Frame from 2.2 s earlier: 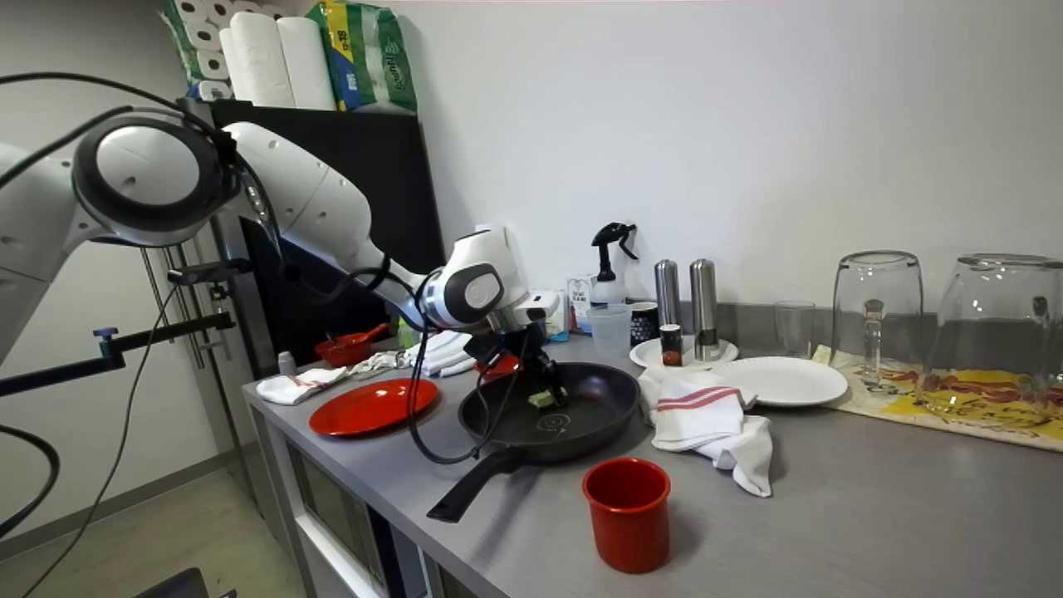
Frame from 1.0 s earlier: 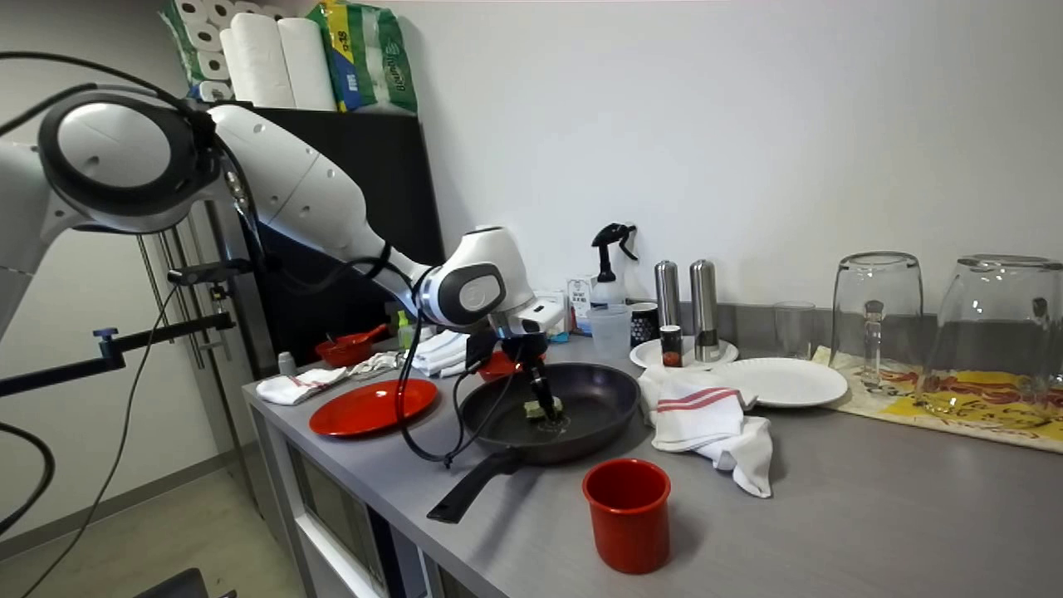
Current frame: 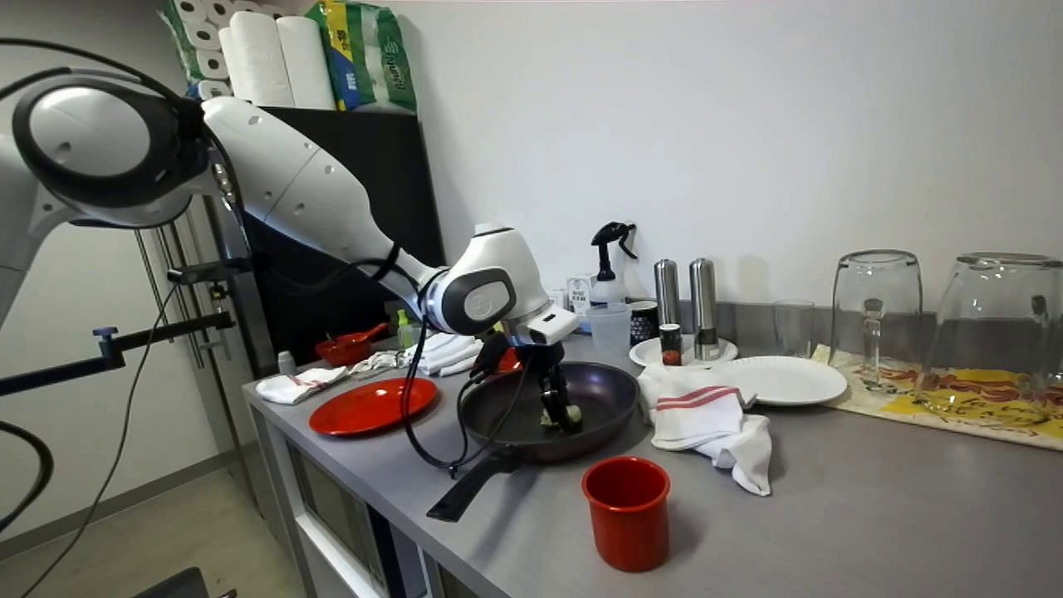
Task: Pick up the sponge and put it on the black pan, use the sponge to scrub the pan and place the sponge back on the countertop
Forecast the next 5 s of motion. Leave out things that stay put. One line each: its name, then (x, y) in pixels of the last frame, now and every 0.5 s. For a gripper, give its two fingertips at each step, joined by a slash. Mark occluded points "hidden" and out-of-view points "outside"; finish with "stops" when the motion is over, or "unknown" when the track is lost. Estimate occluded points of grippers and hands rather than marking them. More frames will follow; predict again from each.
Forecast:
yellow-green sponge: (560, 415) (544, 409) (541, 410) (548, 421) (552, 426) (545, 422) (536, 417) (544, 422) (551, 426) (547, 423) (543, 420)
gripper: (569, 433)/(569, 417) (547, 422)/(546, 408) (549, 424)/(548, 410) (556, 436)/(557, 420) (562, 444)/(563, 428) (553, 439)/(554, 423) (541, 432)/(542, 417) (548, 436)/(549, 420) (566, 447)/(568, 431) (569, 450)/(571, 433) (552, 437)/(552, 421)

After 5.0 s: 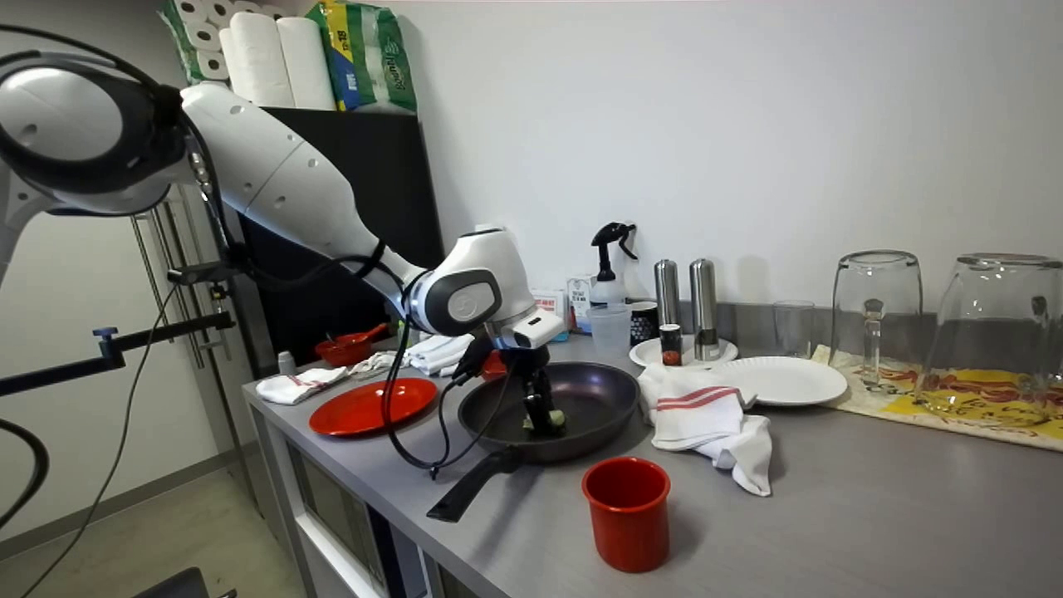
yellow-green sponge: (543, 420) (543, 417) (559, 413) (571, 408) (563, 402) (570, 403) (577, 404) (585, 407) (588, 412) (580, 418) (567, 426)
gripper: (552, 437)/(552, 421) (549, 434)/(549, 419) (569, 431)/(568, 415) (581, 425)/(579, 410) (571, 418)/(568, 403) (560, 412)/(557, 399) (577, 415)/(573, 402) (597, 422)/(593, 409) (596, 431)/(596, 413) (586, 441)/(591, 420) (571, 450)/(577, 429)

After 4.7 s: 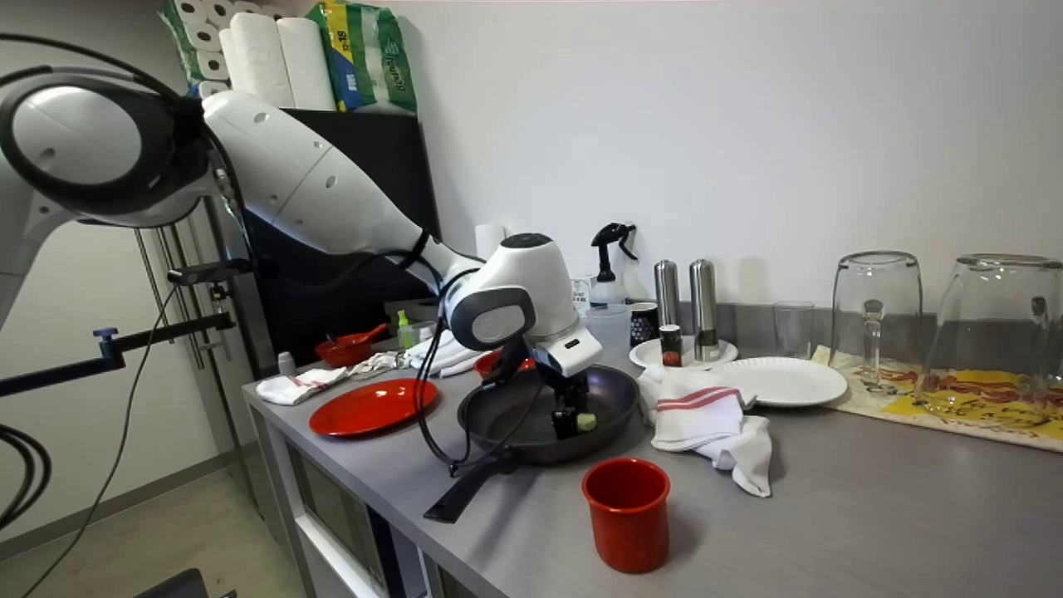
yellow-green sponge: (575, 422) (560, 430) (549, 435) (543, 430) (534, 424) (537, 427) (544, 430) (554, 435) (544, 430) (529, 420) (530, 421)
black frying pan: (541, 420) (528, 426) (518, 430) stops
gripper: (579, 444)/(585, 424) (562, 455)/(569, 434) (553, 459)/(561, 438) (550, 454)/(557, 434) (534, 442)/(539, 423) (533, 442)/(538, 423) (551, 453)/(557, 433) (560, 459)/(566, 439) (550, 451)/(555, 432) (525, 435)/(527, 418) (520, 432)/(521, 416)

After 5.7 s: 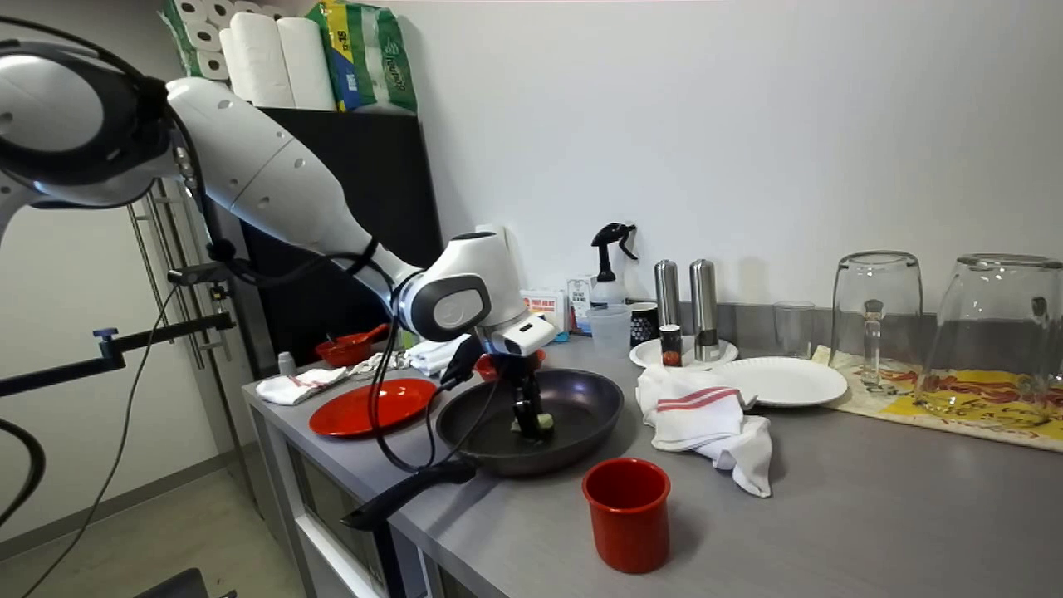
yellow-green sponge: (531, 422) (535, 423) (538, 425) (536, 419) (525, 398) (506, 367) (474, 346) (455, 352) (436, 380) (423, 387) (410, 397)
gripper: (540, 441)/(541, 424) (546, 444)/(547, 427) (546, 444)/(547, 427) (545, 443)/(546, 426) (541, 413)/(539, 397) (526, 380)/(521, 367) (486, 357)/(477, 345) (465, 366)/(457, 353) (449, 397)/(442, 383) (432, 404)/(425, 390) (425, 413)/(416, 399)

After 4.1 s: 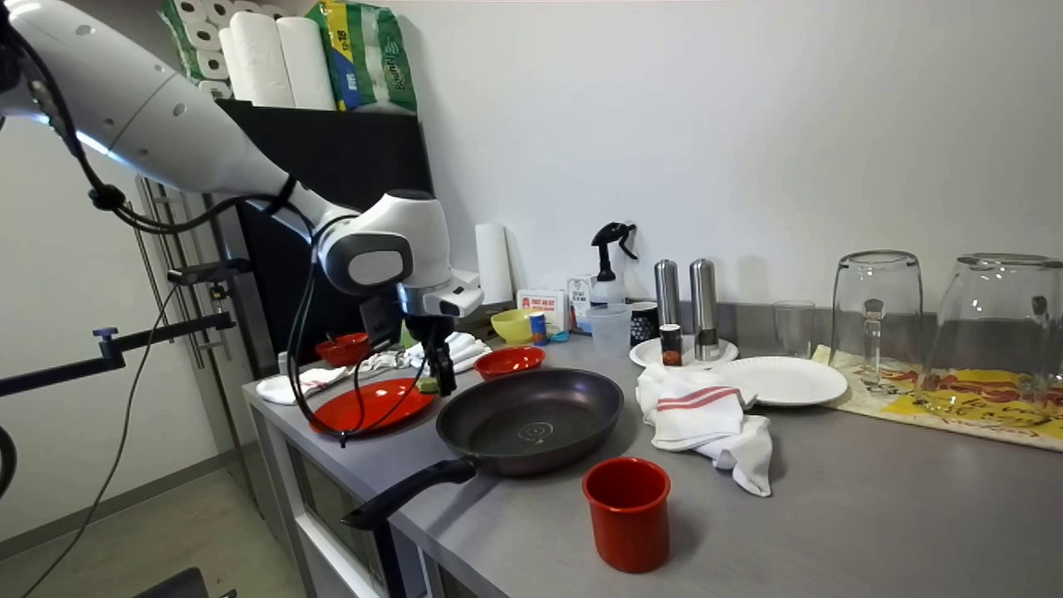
yellow-green sponge: (433, 384) (421, 387) (409, 399) (397, 411) (396, 422) (399, 434) (401, 443) stops
gripper: (446, 400)/(440, 385) (431, 404)/(424, 389) (422, 416)/(414, 401) (410, 425)/(400, 411) (410, 436)/(398, 422) (417, 443)/(406, 428) (417, 461)/(406, 445) (416, 460)/(404, 444) (419, 457)/(398, 431) (425, 436)/(402, 413) (449, 409)/(424, 394)

